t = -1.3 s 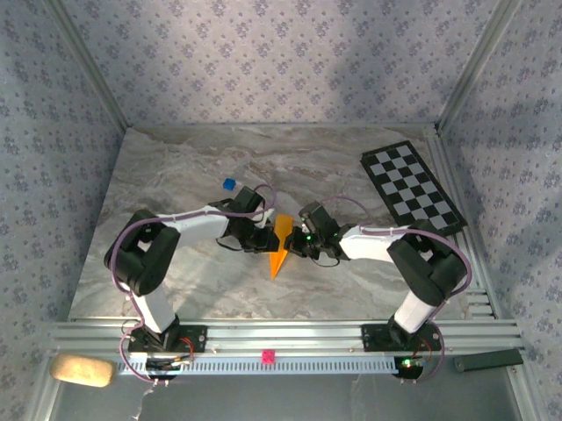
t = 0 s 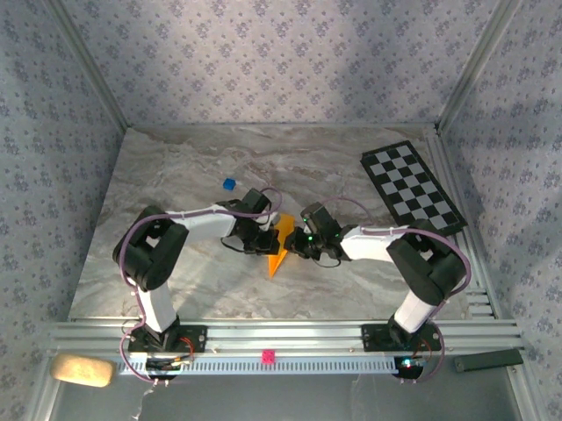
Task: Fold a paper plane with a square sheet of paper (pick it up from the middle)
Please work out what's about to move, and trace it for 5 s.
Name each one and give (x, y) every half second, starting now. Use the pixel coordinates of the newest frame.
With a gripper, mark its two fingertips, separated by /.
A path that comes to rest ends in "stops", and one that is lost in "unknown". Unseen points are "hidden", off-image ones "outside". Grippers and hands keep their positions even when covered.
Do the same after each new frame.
orange paper plane: (280, 241) (264, 236) (258, 234) (258, 235) (259, 235) (262, 233) stops
robot's left gripper: (277, 254)/(277, 254) (258, 241)/(258, 241) (255, 241)/(256, 241) (255, 241)/(257, 242) (255, 242)/(258, 243) (254, 242)/(263, 243) (254, 242)/(266, 242) (254, 242)/(267, 242) (253, 236)/(269, 235) (220, 213)/(248, 211) (168, 200)/(199, 195)
robot's right gripper: (285, 246)/(289, 248) (296, 241)/(304, 245) (296, 242)/(305, 246) (297, 242)/(305, 246) (298, 244)/(306, 248) (300, 240)/(309, 244) (310, 238)/(318, 242) (314, 236)/(322, 241) (318, 236)/(326, 241) (345, 199)/(374, 206) (370, 206)/(400, 204)

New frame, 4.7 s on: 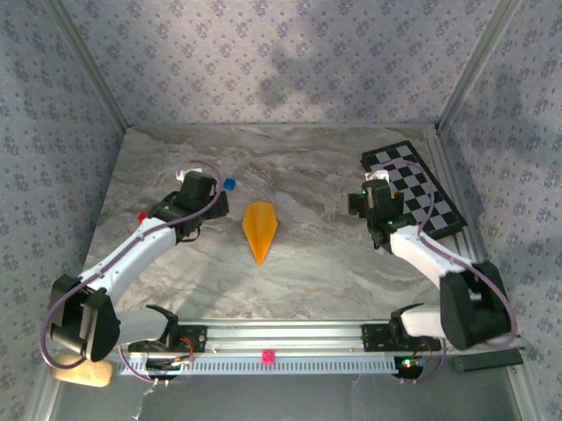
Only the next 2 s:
robot's left gripper: (187, 205)/(219, 200) (161, 200)/(192, 196) (155, 208)/(185, 205) stops
robot's right gripper: (358, 196)/(390, 196) (372, 212)/(401, 211) (374, 200)/(404, 200) stops

